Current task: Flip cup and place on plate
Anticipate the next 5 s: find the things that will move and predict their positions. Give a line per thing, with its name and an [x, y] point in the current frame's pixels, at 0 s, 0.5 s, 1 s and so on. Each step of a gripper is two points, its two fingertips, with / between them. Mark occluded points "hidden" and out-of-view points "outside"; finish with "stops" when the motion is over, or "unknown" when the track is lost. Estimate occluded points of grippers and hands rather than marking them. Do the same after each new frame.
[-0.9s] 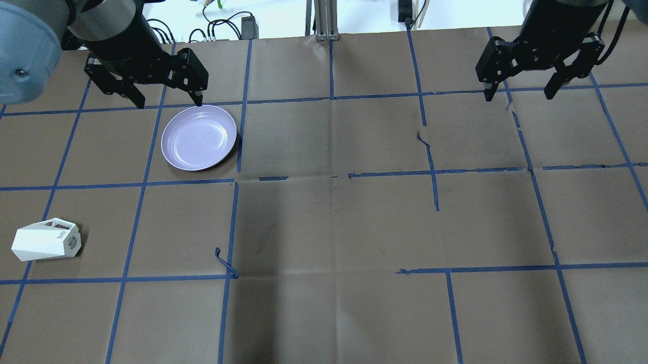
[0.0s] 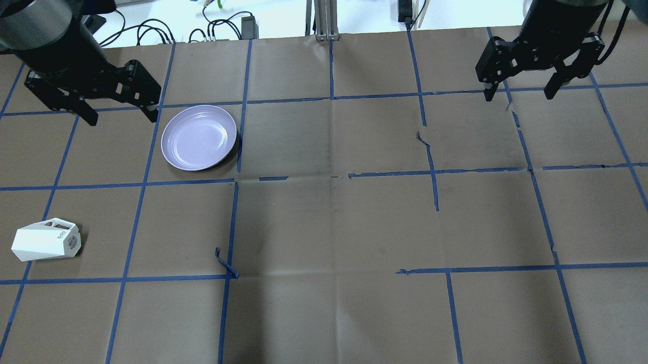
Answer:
white faceted cup: [47, 241] [47, 241] [47, 241] [47, 241] [47, 241] [47, 241] [47, 241] [47, 241] [47, 241] [44, 236] [39, 224]
robot's left gripper: [100, 120]/[156, 117] [2, 152]/[55, 152] outside outside outside outside outside [11, 239]/[6, 239] [24, 240]/[17, 242] [30, 237]/[27, 238] [24, 224]/[24, 224]

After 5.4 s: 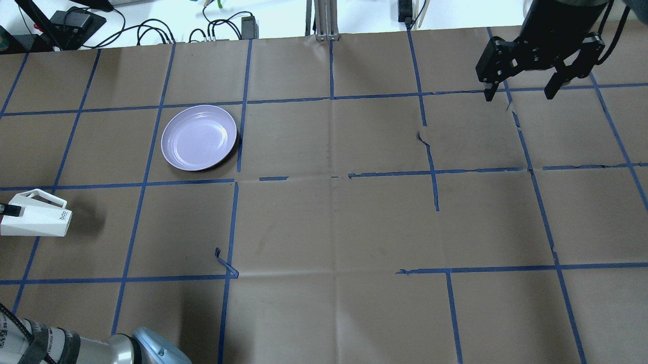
white faceted cup: [34, 215] [68, 165] [117, 139] [149, 137] [168, 135] [180, 136] [186, 137] [191, 136] stops
robot's left gripper: [20, 199]/[20, 199] [58, 154]/[58, 154] [119, 130]/[120, 130] [157, 131]/[158, 132] [183, 132]/[185, 132] [192, 130]/[193, 131] [199, 134]/[200, 135] [202, 134]/[204, 135] [191, 126]/[211, 136] [178, 114]/[212, 124] [177, 102]/[218, 107]

